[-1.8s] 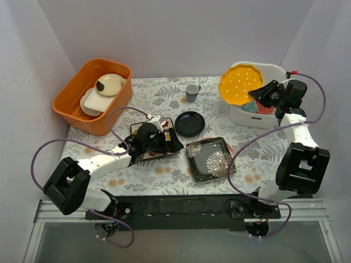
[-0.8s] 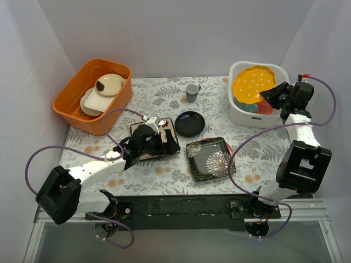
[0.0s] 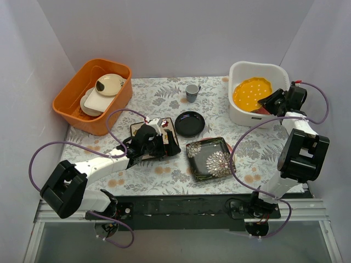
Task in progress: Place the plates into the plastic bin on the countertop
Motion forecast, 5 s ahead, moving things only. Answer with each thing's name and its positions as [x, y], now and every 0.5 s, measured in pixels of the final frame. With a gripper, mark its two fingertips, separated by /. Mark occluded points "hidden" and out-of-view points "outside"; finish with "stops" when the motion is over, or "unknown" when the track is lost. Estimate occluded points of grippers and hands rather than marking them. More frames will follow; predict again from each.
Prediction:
yellow dotted plate: [252, 94] [251, 95] [251, 96] [251, 99] [252, 100] [253, 102] stops
robot's left gripper: [165, 150]/[180, 150] [165, 150]/[181, 149] [164, 149]/[179, 149] [162, 151]/[178, 150] [163, 151]/[178, 150] [164, 151]/[179, 151] [165, 152]/[180, 153] [165, 153]/[181, 152] [168, 153]/[183, 152] [175, 152]/[189, 152] [181, 153]/[192, 153]
robot's right gripper: [260, 101]/[262, 103] [259, 101]/[261, 103] [258, 98]/[261, 102] [255, 98]/[263, 105] [255, 102]/[266, 111] [258, 101]/[271, 110] [264, 94]/[279, 102] [250, 86]/[267, 92] [233, 103]/[249, 108] [230, 118]/[244, 121] [227, 125]/[240, 128]

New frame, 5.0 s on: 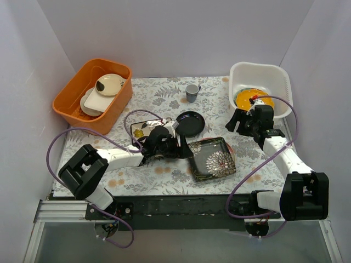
black square floral plate: [211, 159] [211, 159] [211, 159] [211, 159] [212, 158] [211, 157] [208, 157] [206, 158] [204, 158] [201, 158] [201, 156]
robot's left gripper: [181, 154]/[193, 154] [183, 156]/[192, 156] [187, 159]/[195, 159] [190, 158]/[195, 158] [192, 157]/[196, 157] [191, 156]/[194, 156] [190, 153]/[190, 152] [188, 152]/[188, 152] [186, 153]/[187, 153] [183, 154]/[183, 154] [182, 152]/[183, 152]
robot's right gripper: [227, 126]/[240, 129] [224, 133]/[234, 135] [224, 140]/[234, 141] [222, 147]/[231, 148] [222, 151]/[230, 152] [221, 152]/[228, 153] [216, 151]/[223, 152] [215, 152]/[220, 153] [215, 153]/[220, 154] [213, 153]/[217, 154] [215, 151]/[216, 151]

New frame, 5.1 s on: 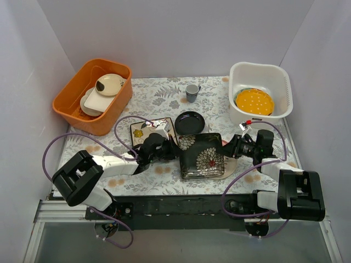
black square floral plate: [201, 156] [203, 155] [205, 155] [206, 156] [207, 156] [206, 156] [206, 154] [206, 152] [206, 143] [210, 127] [214, 112]
robot's left gripper: [183, 152]/[184, 152] [185, 150]/[186, 150] [185, 147]/[186, 147] [188, 148]/[189, 148] [187, 148]/[188, 148] [187, 147]/[189, 147] [184, 143]/[196, 146] [179, 140]/[193, 142] [178, 142]/[192, 144] [178, 143]/[192, 146] [173, 143]/[188, 145]
robot's right gripper: [215, 150]/[217, 150] [216, 149]/[218, 149] [216, 149]/[218, 149] [210, 156]/[211, 156] [210, 156]/[211, 156] [211, 156]/[211, 156] [211, 155]/[211, 155] [210, 152]/[210, 151] [210, 143]/[211, 143] [214, 129]/[215, 129] [217, 113]/[218, 114]

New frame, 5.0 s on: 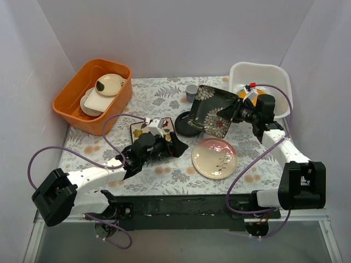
black square floral plate: [214, 111] [223, 97] [231, 92] [240, 85] [258, 83] [261, 86] [259, 90] [257, 94] [256, 96] stops
robot's left gripper: [172, 143]/[187, 145] [172, 146]/[187, 148] [174, 149]/[189, 151] [176, 150]/[191, 153] [171, 148]/[185, 151] [169, 150]/[184, 152] [170, 152]/[185, 154] [171, 152]/[186, 155] [170, 150]/[185, 153] [169, 152]/[183, 154] [170, 155]/[185, 157]
robot's right gripper: [218, 112]/[219, 112] [227, 99]/[228, 99] [235, 94]/[237, 95] [244, 88]/[245, 89] [262, 87]/[263, 88] [267, 87]/[269, 88] [258, 98]/[260, 99] [258, 99]/[259, 100] [254, 95]/[260, 102] [252, 99]/[260, 109] [254, 97]/[264, 107]

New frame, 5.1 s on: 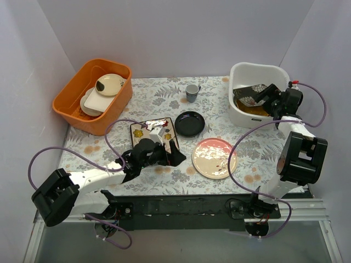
pink and cream round plate: [214, 158] [214, 158] [214, 158] [215, 158] [215, 158] [215, 158] [216, 161] [217, 163] [216, 163] [214, 156] [211, 150]
robot's left gripper: [171, 154]/[186, 157] [178, 154]/[192, 157] [178, 153]/[192, 156] [178, 153]/[192, 155] [189, 158]/[198, 160] [191, 160]/[199, 161] [193, 160]/[199, 160] [194, 160]/[195, 160] [193, 157]/[194, 157] [190, 149]/[190, 149] [188, 148]/[189, 148]
robot's right gripper: [254, 96]/[265, 106] [256, 98]/[268, 107] [250, 97]/[262, 106] [230, 105]/[242, 110] [228, 126]/[241, 130] [227, 138]/[239, 143] [227, 143]/[239, 148] [226, 144]/[236, 149] [225, 146]/[235, 150] [226, 148]/[237, 153] [223, 147]/[232, 151]

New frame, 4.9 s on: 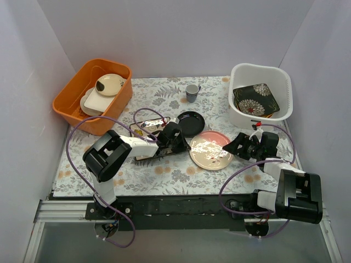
robot's left gripper: [188, 148]/[189, 148] [187, 147]/[188, 147] [191, 144]/[192, 144] [193, 145]/[194, 145] [193, 145]/[194, 145] [193, 146]/[193, 146] [193, 148]/[196, 148] [192, 149]/[205, 147] [186, 150]/[201, 149] [181, 152]/[197, 151] [183, 152]/[198, 152]
robot's right gripper: [223, 148]/[232, 152] [222, 151]/[229, 154] [221, 151]/[226, 153] [222, 149]/[227, 152] [222, 155]/[224, 156] [223, 155]/[224, 155] [224, 156]/[224, 157] [224, 156]/[225, 157] [224, 155]/[224, 155] stops

